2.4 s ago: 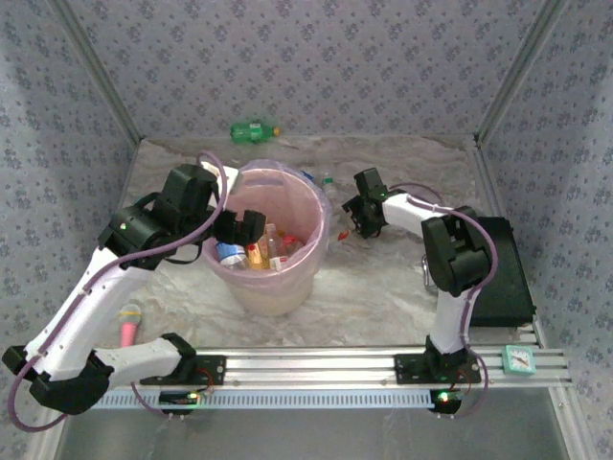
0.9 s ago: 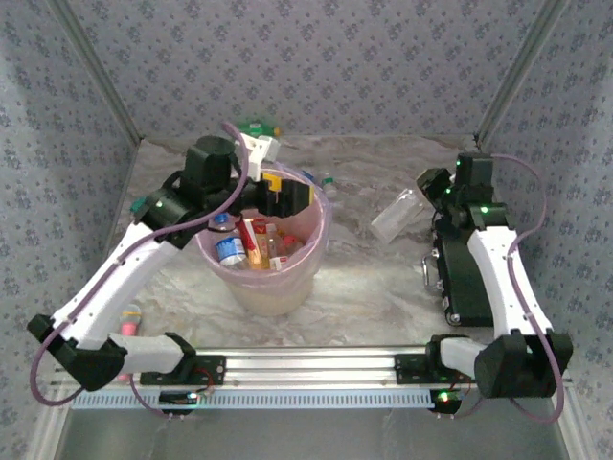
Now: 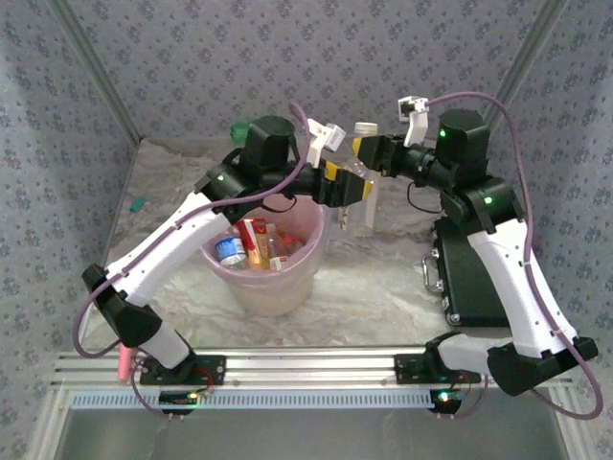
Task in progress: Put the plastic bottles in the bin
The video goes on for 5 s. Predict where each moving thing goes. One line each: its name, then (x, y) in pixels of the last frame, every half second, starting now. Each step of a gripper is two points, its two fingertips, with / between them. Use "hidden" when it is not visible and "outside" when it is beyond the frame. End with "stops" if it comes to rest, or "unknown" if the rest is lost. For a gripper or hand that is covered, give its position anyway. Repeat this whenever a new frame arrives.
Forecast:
clear square bottle with red neck band: (359, 180) (353, 177) (319, 187) (285, 197) (267, 209) (274, 225) (280, 240) (284, 249) stops
clear bottle with green neck band: hidden hidden hidden hidden (329, 192) (329, 192) (329, 192) (329, 192) (329, 192) (331, 191) (343, 180)
robot's left gripper: (352, 179)/(370, 188) (358, 176)/(370, 182) (347, 175)/(359, 181) (272, 163)/(288, 169) (262, 216)/(279, 221) (265, 236)/(283, 242) (261, 229)/(289, 238) (233, 206)/(266, 215) (222, 210)/(256, 217) (222, 208)/(256, 215) (231, 204)/(263, 207)
robot's right gripper: (356, 143)/(366, 142) (349, 138)/(358, 137) (356, 133)/(375, 134) (380, 137)/(401, 142) (384, 157)/(407, 165) (381, 169)/(404, 179) (360, 182)/(391, 189) (331, 191)/(360, 192) (321, 178)/(342, 179) (326, 186)/(341, 187) (343, 184)/(354, 186)

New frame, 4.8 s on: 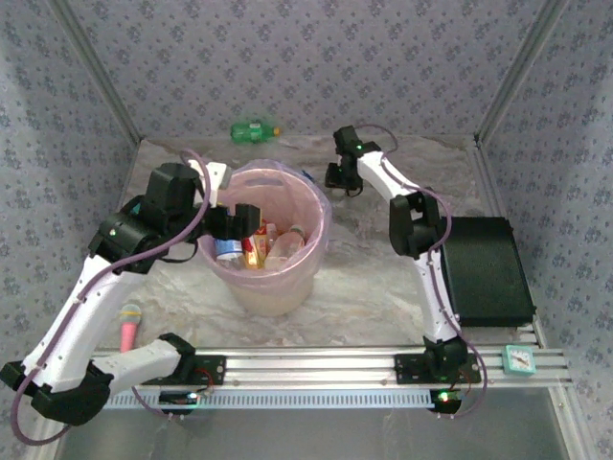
clear bottle with green neck band: (335, 189) (354, 168) (373, 147) (352, 149) (337, 154) (325, 146) (303, 146) (265, 208) (256, 235) (267, 235) (268, 232)
robot's left gripper: (223, 208)/(257, 214) (247, 190)/(277, 189) (287, 165)/(308, 156) (325, 155)/(342, 146) (338, 157)/(351, 149) (337, 153)/(348, 147) (305, 132)/(318, 130) (262, 207)/(280, 208) (252, 229)/(271, 232) (262, 234)/(281, 239) (258, 228)/(292, 238)
robot's right gripper: (332, 185)/(344, 186) (377, 175)/(388, 178) (377, 165)/(389, 166) (342, 179)/(352, 176) (332, 184)/(342, 180) (326, 185)/(350, 176) (378, 171)/(409, 176) (388, 177)/(417, 187) (385, 183)/(414, 193) (383, 198)/(407, 218) (370, 201)/(394, 224)

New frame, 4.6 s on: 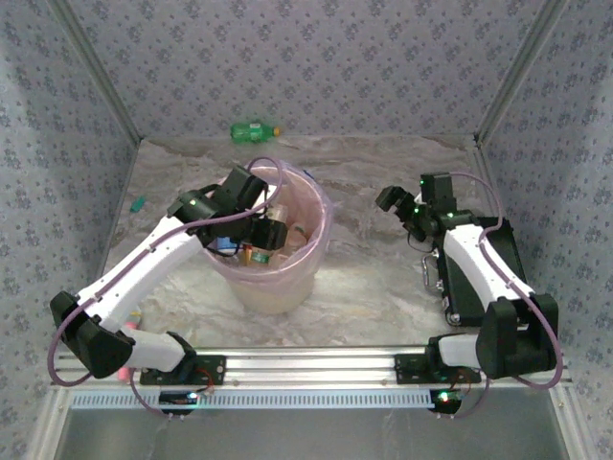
clear bottle with red and white label: hidden hidden hidden hidden hidden (370, 198) (391, 173) (325, 166) (270, 198) (256, 218) (248, 218)
robot's left gripper: (262, 234)/(281, 238) (256, 228)/(291, 238) (234, 209)/(271, 219) (219, 203)/(258, 211) (214, 203)/(254, 210) (235, 193)/(272, 201) (258, 178)/(292, 193) (271, 175)/(303, 200) (252, 189)/(281, 205) (239, 208)/(256, 212) (232, 210)/(247, 210)
robot's right gripper: (381, 201)/(405, 222) (367, 200)/(390, 223) (328, 185)/(347, 209) (322, 194)/(339, 217) (335, 195)/(346, 213) (395, 187)/(403, 206) (425, 149)/(436, 166) (332, 133)/(349, 135) (266, 177)/(283, 174) (247, 191)/(277, 186) (263, 162)/(295, 159)

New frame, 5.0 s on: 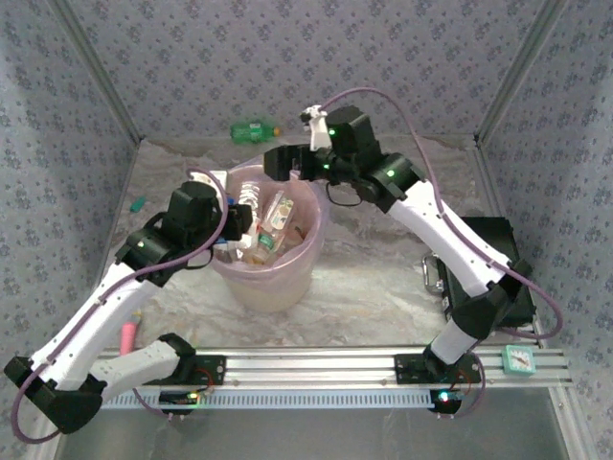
bin with pink liner: (265, 233) (264, 232) (264, 232) (284, 230) (335, 224) (360, 220) stops
clear square bottle with red neck band: (284, 245) (284, 245) (285, 244) (305, 242) (355, 237) (379, 233) stops
clear bottle with green neck band: (272, 226) (273, 225) (274, 224) (295, 223) (347, 217) (373, 212) stops
clear bottle with red and white label: (247, 218) (248, 217) (249, 217) (271, 214) (324, 206) (351, 198) stops
tall bottle with cream label and white cap: hidden hidden hidden hidden hidden (258, 203) (258, 203) (258, 203) (257, 199) (255, 171) (271, 126)
robot's left gripper: (232, 210)/(247, 210) (209, 181)/(242, 182) (192, 220)/(215, 214) (217, 222)/(237, 218) (274, 209)/(294, 209) (307, 186)/(330, 188) (239, 158)/(274, 156) (239, 209)/(270, 206) (248, 217)/(266, 216) (243, 193)/(260, 193) (246, 146)/(267, 151)
robot's right gripper: (266, 161)/(298, 158) (305, 186)/(336, 184) (305, 204)/(323, 202) (322, 200)/(337, 200) (383, 199)/(398, 202) (416, 204)/(430, 208) (407, 195)/(442, 207) (421, 176)/(458, 187) (421, 179)/(458, 191) (418, 183)/(454, 195) (420, 194)/(436, 201)

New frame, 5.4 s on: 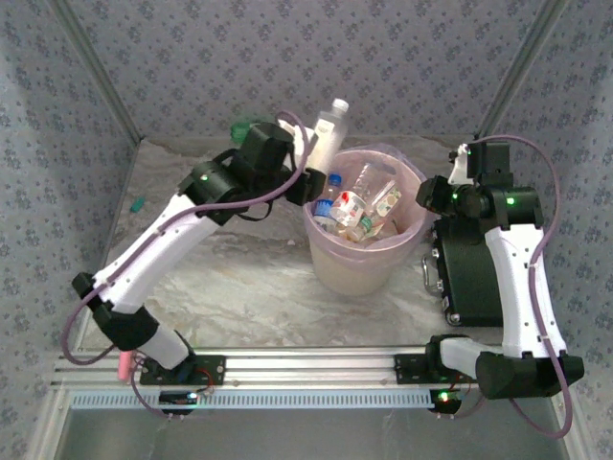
tall bottle with cream label and white cap: (323, 147) (334, 167) (335, 175) (335, 180) stops
clear bottle with blue label and white cap: hidden hidden hidden (303, 184) (303, 184) (303, 184) (303, 184) (303, 184) (302, 184) (290, 171) (270, 131)
robot's left gripper: (300, 171)/(319, 178) (313, 188)/(334, 195) (311, 172)/(337, 183) (338, 164)/(351, 169) (331, 171)/(340, 175) (314, 154)/(347, 163) (253, 153)/(278, 135) (278, 185)/(296, 162) (292, 193)/(305, 175) (282, 191)/(294, 178) (258, 138)/(272, 126)

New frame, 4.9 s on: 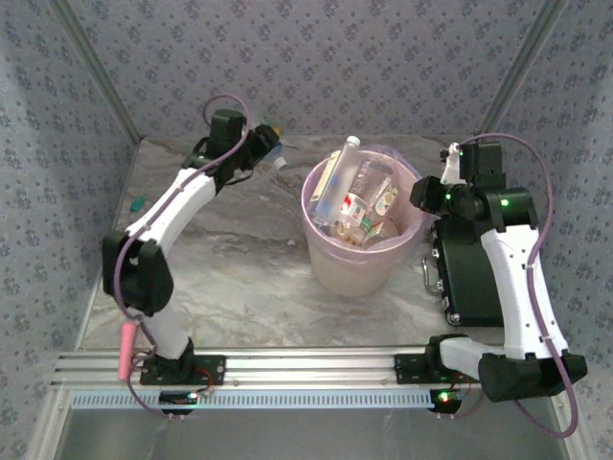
clear bottle with green neck band: (375, 211) (370, 212) (366, 213) (366, 213) (366, 218) stops
clear bottle with blue label and white cap: (268, 145) (319, 118) (387, 152) (385, 180) (381, 200) stops
robot's left gripper: (261, 151)/(273, 138) (323, 112)/(340, 111) (377, 170)/(394, 175) (373, 185)/(391, 191) (369, 188)/(393, 196) (347, 171)/(372, 179) (258, 143)/(285, 139) (230, 155)/(250, 136) (241, 150)/(252, 127) (248, 156)/(253, 131) (252, 150)/(250, 125)
robot's right gripper: (414, 195)/(423, 197) (407, 190)/(416, 193) (411, 182)/(434, 191) (431, 173)/(456, 187) (409, 172)/(433, 181) (392, 170)/(409, 175) (397, 166)/(416, 171) (408, 170)/(428, 177) (413, 180)/(433, 188) (417, 186)/(437, 194) (420, 191)/(440, 200)

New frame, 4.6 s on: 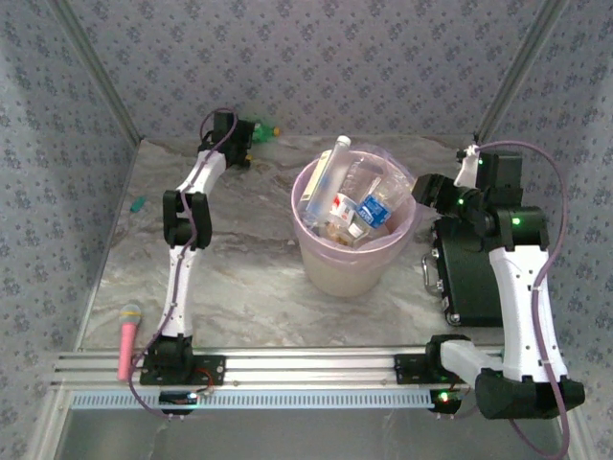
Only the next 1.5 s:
robot's left gripper: (249, 156)/(252, 131) (252, 148)/(250, 124) (253, 143)/(251, 129) (250, 149)/(250, 135)

